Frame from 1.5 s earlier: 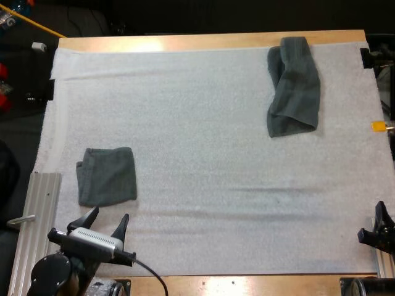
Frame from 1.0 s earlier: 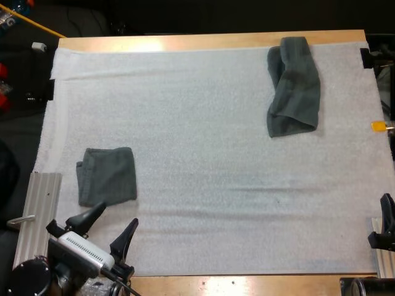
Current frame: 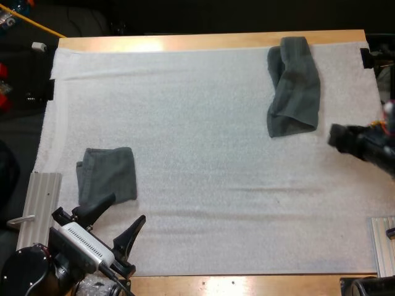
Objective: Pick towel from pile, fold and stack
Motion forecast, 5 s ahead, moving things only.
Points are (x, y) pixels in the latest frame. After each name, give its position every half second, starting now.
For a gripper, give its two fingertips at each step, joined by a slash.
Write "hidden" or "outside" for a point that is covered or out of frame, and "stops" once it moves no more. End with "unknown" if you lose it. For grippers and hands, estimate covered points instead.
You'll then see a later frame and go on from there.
dark gray towel: (294, 89) (294, 89) (294, 89) (296, 99) (297, 117) (299, 134) (238, 147) (250, 184) stops
robot's left gripper: (115, 201)/(142, 219) (115, 201)/(142, 219) (116, 201)/(142, 219) (117, 206)/(142, 223) (117, 207)/(143, 223) (120, 207)/(145, 225) (120, 207)/(145, 225) (120, 207)/(145, 225) (120, 207)/(145, 225) (122, 219)/(146, 236) (122, 219)/(146, 236)
robot's right gripper: (334, 127)/(360, 123) (319, 110)/(342, 108) (309, 116)/(329, 116) (317, 118)/(317, 118) (319, 83)/(320, 83) (305, 90)/(306, 89) (248, 119)/(248, 118) (285, 168)/(306, 150) (281, 173)/(300, 157) (250, 188)/(264, 175) (227, 193)/(239, 179)

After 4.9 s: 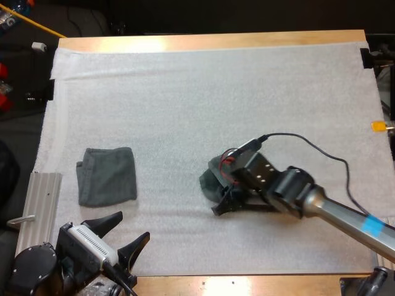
dark gray towel: (250, 184) (252, 174) (254, 165) (260, 153) (271, 138) stops
robot's right gripper: (225, 193)/(237, 178) (230, 183)/(238, 175) (241, 141)/(242, 140) (276, 104)/(280, 101) (284, 121)/(306, 101) (281, 160)/(304, 147) (284, 185)/(306, 177) (279, 190)/(299, 183) (286, 184)/(299, 181) (282, 188)/(294, 185) (295, 184)/(295, 184)

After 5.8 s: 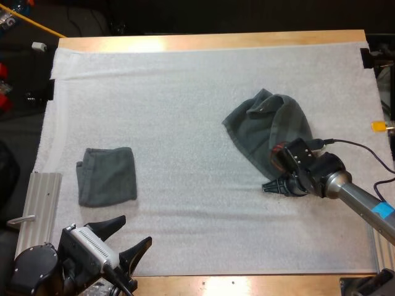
dark gray towel: (271, 138) (271, 138) (271, 137) (273, 140) (278, 156) (283, 173) (283, 175) stops
robot's left gripper: (125, 223)/(149, 240) (125, 223)/(149, 240) (125, 223)/(149, 240) (125, 223)/(149, 240) (125, 223)/(149, 240) (142, 216)/(163, 231) (186, 194)/(203, 208) (221, 184)/(239, 195) (236, 162)/(256, 173) (242, 168)/(255, 177) (240, 171)/(251, 178)
robot's right gripper: (289, 184)/(299, 179) (284, 191)/(300, 183) (291, 185)/(292, 184) (297, 179)/(298, 178) (310, 208)/(310, 207) (325, 234)/(325, 234) (320, 230)/(321, 229) stops

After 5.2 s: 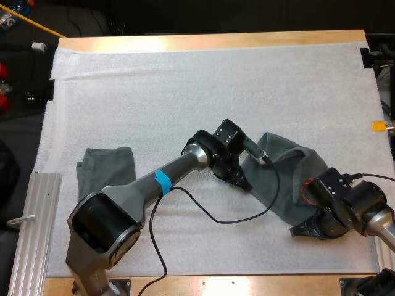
dark gray towel: (283, 178) (281, 178) (258, 191) (256, 214) (253, 221) (247, 199) (246, 190) (246, 184) (245, 180) stops
robot's left gripper: (244, 175)/(245, 175) (240, 161)/(241, 161) (204, 176)/(205, 177) (204, 220)/(205, 221) (192, 216)/(193, 216) (192, 159)/(193, 159) (193, 142)/(194, 142) (197, 133)/(198, 133) (198, 119)/(215, 119) (185, 132)/(204, 134) (183, 166)/(203, 173)
robot's right gripper: (319, 229)/(320, 228) (320, 210)/(321, 209) (325, 194)/(326, 194) (322, 213)/(323, 213) (314, 214)/(315, 214) (284, 163)/(285, 162) (288, 147)/(288, 147) (295, 137)/(295, 137) (283, 132)/(307, 130) (300, 148)/(324, 144) (322, 171)/(349, 165)

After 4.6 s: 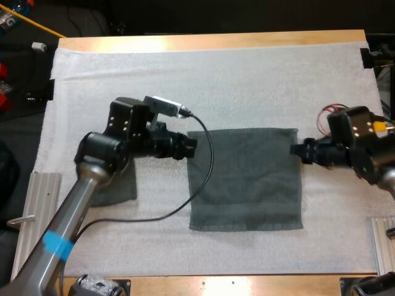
robot's left gripper: (183, 136)/(201, 138) (181, 175)/(201, 183) (173, 214)/(195, 224) (174, 226)/(196, 232) (180, 229)/(201, 232) (180, 224)/(200, 225) (177, 221)/(197, 221) (181, 218)/(201, 220) (182, 223)/(207, 227) (196, 227)/(221, 229) (202, 226)/(218, 227)
robot's right gripper: (305, 153)/(329, 149) (327, 177)/(354, 171) (337, 220)/(364, 214) (314, 225)/(340, 219) (302, 223)/(325, 220) (301, 222)/(315, 222) (294, 228)/(307, 229) (298, 224)/(303, 225) (301, 218)/(302, 219) (303, 221)/(303, 221) (303, 223)/(304, 223)

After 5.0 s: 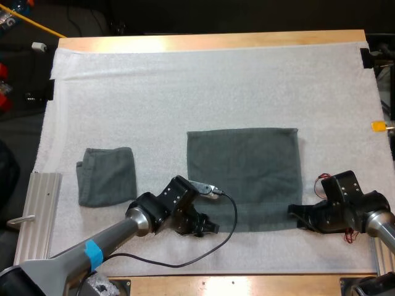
dark gray towel: (245, 179) (246, 183) (246, 202) (241, 183) (241, 182) (241, 181) stops
robot's left gripper: (202, 226)/(218, 227) (207, 227)/(209, 228) (202, 242)/(204, 242) (201, 198)/(202, 197) (193, 182)/(194, 181) (193, 182)/(195, 181) (190, 168)/(203, 160) (183, 154)/(196, 150) (163, 185)/(178, 183) (154, 202)/(169, 202) (154, 202)/(169, 202)
robot's right gripper: (303, 223)/(304, 223) (307, 223)/(308, 223) (317, 228)/(318, 228) (293, 186)/(294, 186) (294, 172)/(295, 172) (296, 169)/(296, 169) (277, 143)/(298, 148) (292, 137)/(320, 130) (302, 163)/(331, 154) (313, 156)/(343, 150) (315, 156)/(342, 153)

